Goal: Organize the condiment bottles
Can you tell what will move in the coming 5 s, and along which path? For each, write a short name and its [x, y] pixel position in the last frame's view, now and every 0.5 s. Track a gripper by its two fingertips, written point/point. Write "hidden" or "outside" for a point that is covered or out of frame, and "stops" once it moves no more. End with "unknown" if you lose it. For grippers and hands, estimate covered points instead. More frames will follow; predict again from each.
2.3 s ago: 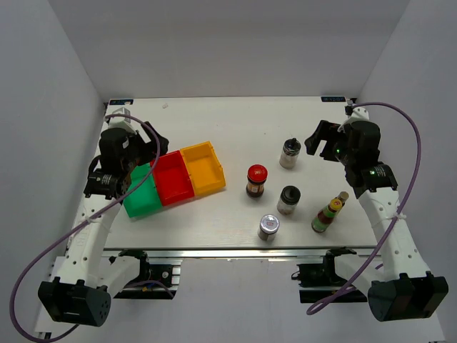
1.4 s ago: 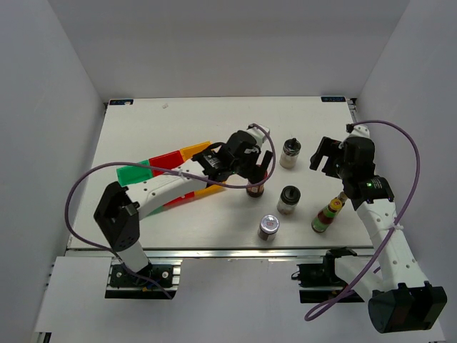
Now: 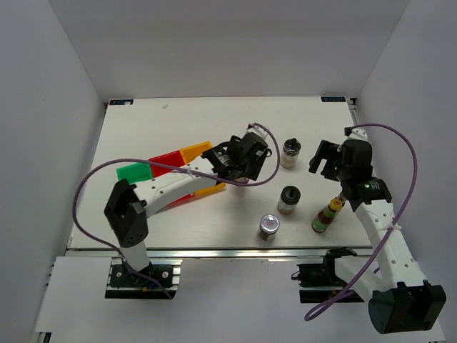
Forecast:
red-lidded sauce jar: [243, 170] [171, 162] [128, 166] [134, 175] stops
robot's left gripper: [234, 160]/[252, 168] [139, 145]/[159, 138] [117, 171]/[134, 159] [122, 176]/[137, 165] [124, 178]/[139, 166] [120, 173]/[139, 158] [131, 149]/[153, 135] [243, 186]/[265, 197] [262, 208]/[281, 224] [264, 215]/[278, 228] [232, 185]/[249, 192]

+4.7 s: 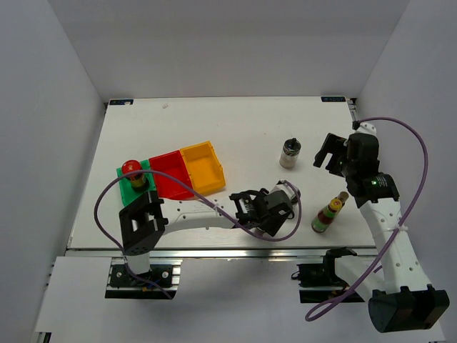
silver-lidded jar: [263, 224] hidden [145, 186] [141, 190] hidden hidden [140, 194] [138, 193] hidden [138, 193] [138, 193]
robot's left gripper: [260, 213]/[275, 225] [205, 167]/[224, 170] [134, 178]/[152, 169] [122, 185]/[137, 173] [126, 189]/[139, 176] [128, 194]/[141, 182] [125, 196]/[143, 179] [140, 173]/[160, 159] [202, 166]/[225, 166] [208, 176]/[231, 179] [196, 177]/[220, 179]
robot's right gripper: [317, 156]/[341, 163] [298, 154]/[322, 157] [286, 147]/[309, 149] [286, 146]/[310, 147] [286, 146]/[309, 147] [285, 147]/[308, 148] [285, 151]/[309, 152] [289, 154]/[313, 155] [292, 159]/[316, 160] [281, 150]/[304, 150] [284, 151]/[301, 151]

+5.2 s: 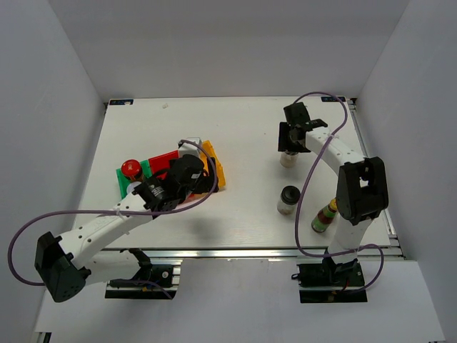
glass shaker with black spout cap: [290, 154] [274, 147] [211, 155] [169, 161] hidden [169, 166] stops
glass shaker with flat black lid: [288, 200] [288, 200] [288, 200] [288, 200] hidden hidden hidden [288, 200] [288, 200] [288, 200] [274, 195]
robot's left gripper: [192, 178]/[216, 179] [178, 183]/[203, 181] [159, 192]/[184, 184] [141, 202]/[164, 188] [141, 203]/[164, 189] [141, 203]/[164, 189] [142, 202]/[165, 189] [168, 185]/[192, 178] [199, 175]/[222, 176] [197, 175]/[221, 176] [185, 177]/[210, 176]
robot's right gripper: [284, 150]/[300, 151] [268, 147]/[284, 144] [209, 157]/[223, 146] [166, 165]/[178, 153] [166, 173]/[178, 161] [160, 169]/[175, 154] [163, 153]/[181, 138] [262, 163]/[285, 159] [277, 189]/[301, 187] [282, 195]/[300, 194] [277, 196]/[294, 193]

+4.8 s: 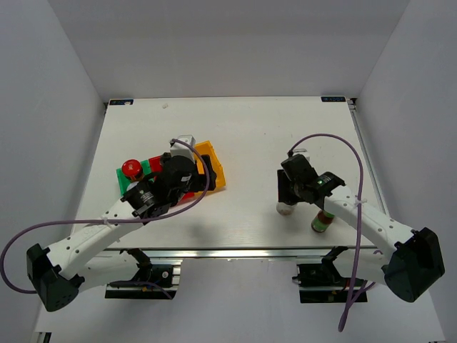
glass shaker with flat black lid: [288, 201] [245, 184] [184, 174] [175, 179] [175, 179] hidden hidden hidden hidden hidden hidden
green-label sauce bottle with yellow cap: [326, 216] [326, 216] [326, 216] [326, 216] [326, 216] [326, 216] [326, 216] [326, 216] [326, 216] [323, 214] [309, 200]
robot's left gripper: [190, 174]/[215, 174] [164, 189]/[189, 182] [138, 199]/[160, 184] [133, 202]/[154, 186] [133, 202]/[154, 186] [140, 196]/[162, 182] [173, 180]/[197, 174] [184, 176]/[208, 173] [183, 175]/[207, 173] [181, 175]/[206, 172] [177, 177]/[202, 173]
robot's right gripper: [281, 196]/[299, 194] [241, 181]/[257, 174] [181, 171]/[195, 161] [170, 179]/[183, 169] [166, 185]/[183, 171] [184, 160]/[205, 146] [301, 170]/[329, 174] [320, 199]/[348, 207] [317, 205]/[340, 213] [321, 207]/[333, 211] [309, 191]/[322, 194]

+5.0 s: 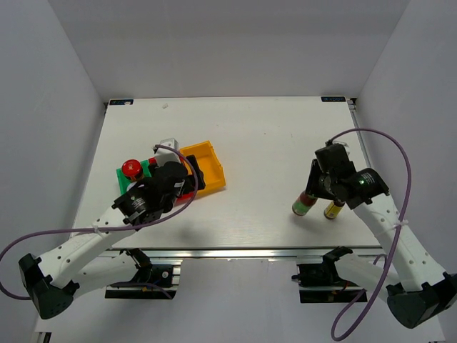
green-label sauce bottle with yellow cap: [308, 199] [258, 165] [209, 142] [198, 152] stops
robot's left gripper: [177, 177]/[201, 173] [161, 184]/[185, 176] [154, 191]/[177, 181] [154, 190]/[177, 180] [153, 190]/[177, 180] [153, 190]/[177, 180] [155, 189]/[178, 179] [177, 182]/[201, 177] [189, 176]/[213, 175] stops
robot's right gripper: [308, 189]/[320, 191] [249, 152]/[260, 150] [205, 135]/[215, 132] [193, 142]/[202, 139] [191, 139]/[199, 136] [183, 137]/[204, 129] [221, 126]/[246, 121] [321, 163]/[344, 171] [324, 181]/[347, 191] [326, 191]/[348, 203] [331, 198]/[341, 204]

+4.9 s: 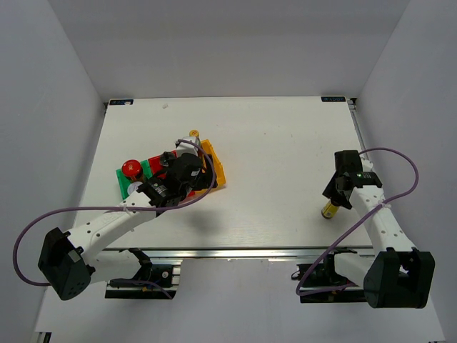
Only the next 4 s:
small yellow-label bottle: [333, 204] [331, 206] [284, 173] [216, 152] [208, 159] [204, 161] stops
robot's left gripper: [191, 176]/[215, 175] [191, 176]/[214, 175] [181, 178]/[204, 174] [159, 189]/[182, 180] [156, 193]/[179, 183] [155, 193]/[179, 184] [155, 194]/[178, 184] [153, 195]/[177, 185] [150, 196]/[173, 185]
robot's right gripper: [331, 197]/[342, 204] [329, 199]/[339, 204] [284, 169]/[295, 170] [208, 147]/[218, 144] [202, 157]/[211, 153] [199, 157]/[209, 154] [197, 162]/[209, 157] [191, 160]/[211, 153] [248, 140]/[272, 139]

